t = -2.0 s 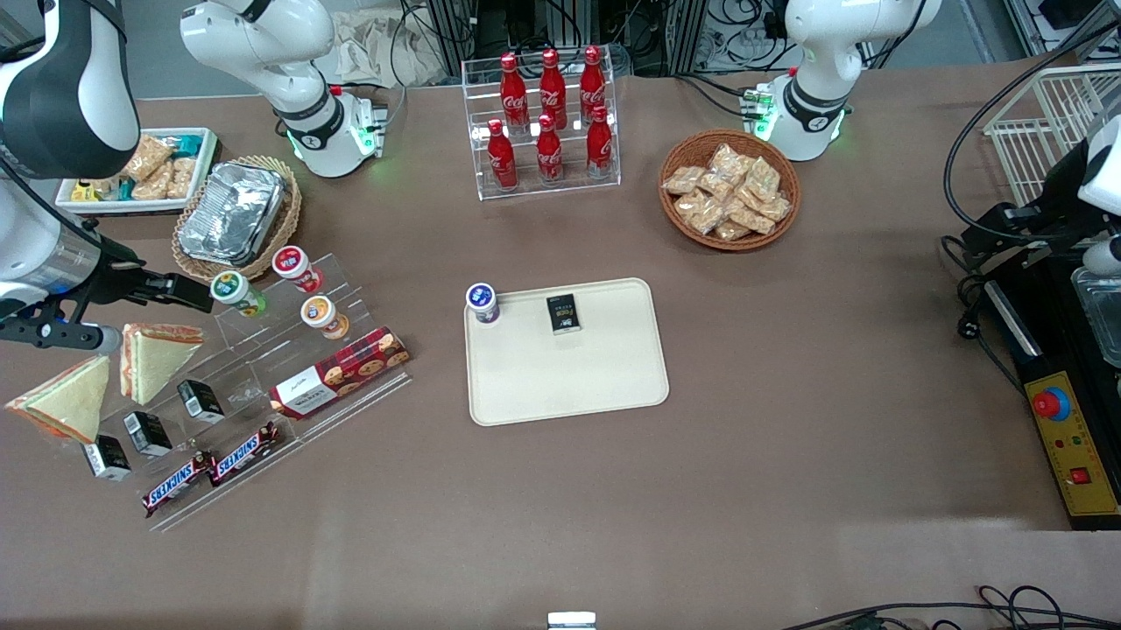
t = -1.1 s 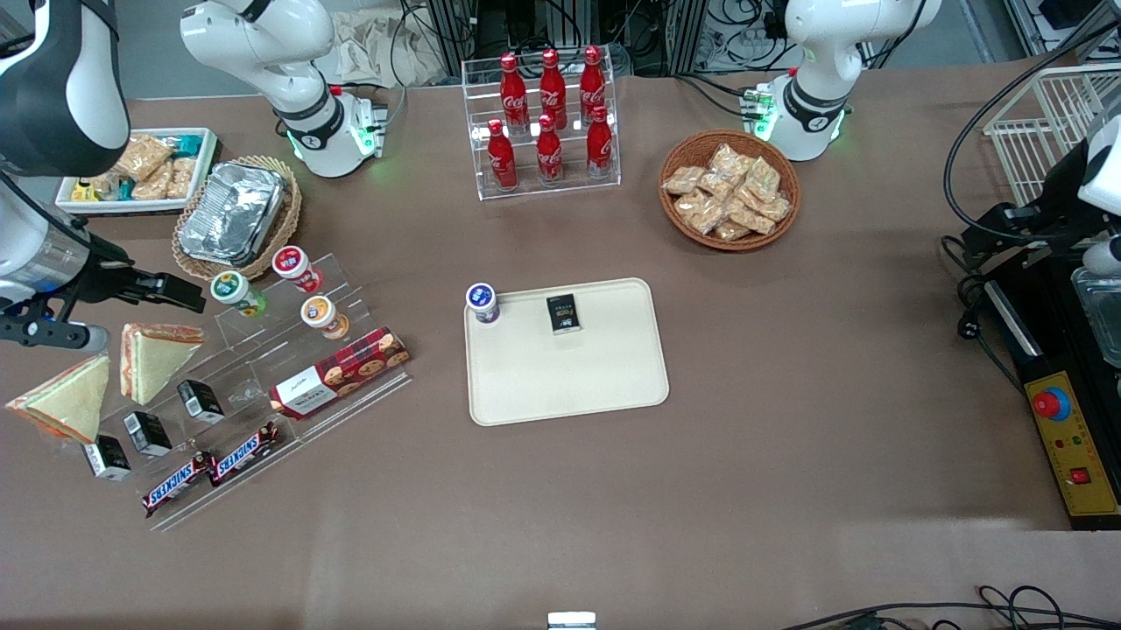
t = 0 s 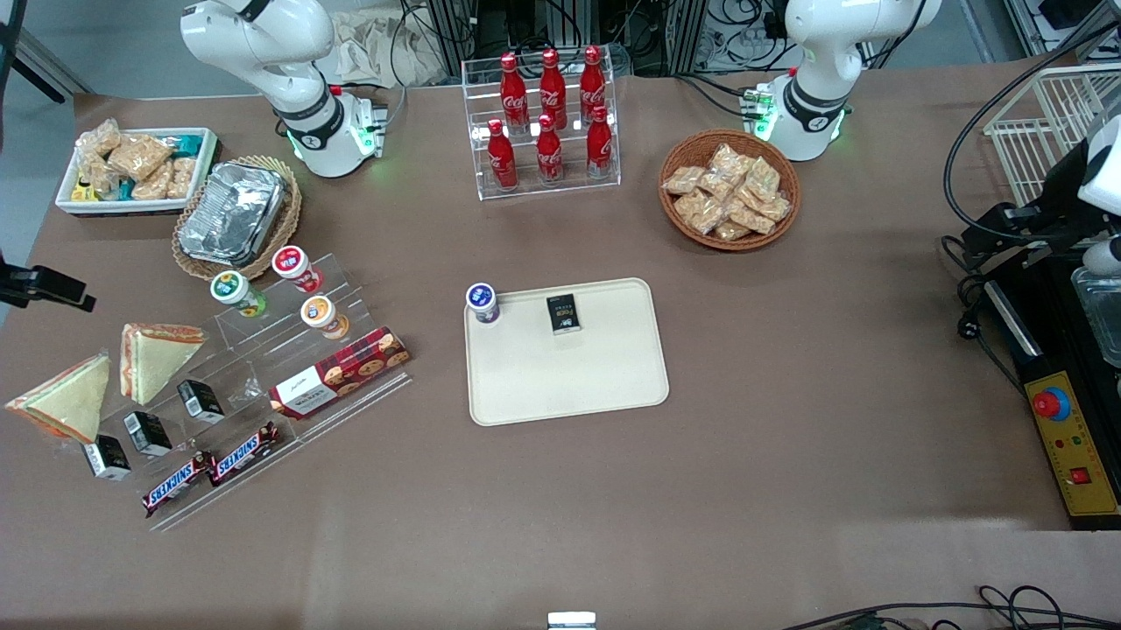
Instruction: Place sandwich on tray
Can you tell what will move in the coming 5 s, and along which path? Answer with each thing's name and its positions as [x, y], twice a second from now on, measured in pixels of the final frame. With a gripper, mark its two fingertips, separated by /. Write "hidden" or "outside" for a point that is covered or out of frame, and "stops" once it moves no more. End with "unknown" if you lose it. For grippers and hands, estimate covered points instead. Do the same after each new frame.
wrapped triangular sandwich: [65, 401] [65, 401] [65, 401] [65, 401] [65, 401] [69, 401] [64, 406] [55, 394] [121, 384] [281, 367] [461, 347]
gripper: [29, 302]/[89, 306] outside/[54, 314] [9, 344]/[67, 343] [28, 365]/[82, 364] [39, 377]/[93, 375] [64, 381]/[92, 380] [63, 385]/[79, 384] [54, 375]/[65, 373] [105, 365]/[116, 360] [257, 352]/[267, 343] [434, 338]/[440, 328]

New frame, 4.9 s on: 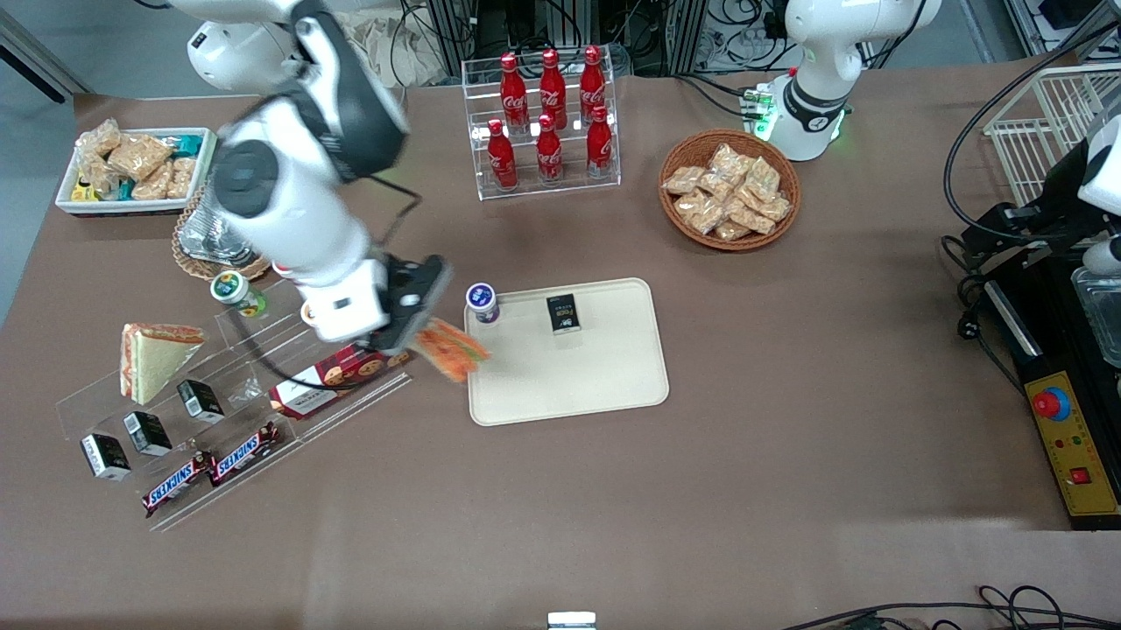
wrapped triangular sandwich: [445, 347] [561, 355] [568, 376] [570, 379] [570, 383] stops
gripper: [415, 336]/[421, 326] [531, 350]/[534, 341] [546, 381]/[547, 373] [548, 387]/[547, 379] [552, 392]/[550, 366] [555, 395]/[560, 352] [492, 400]/[511, 353] [401, 407]/[441, 364] [283, 395]/[332, 358] [201, 362]/[255, 331] [159, 328]/[213, 304]

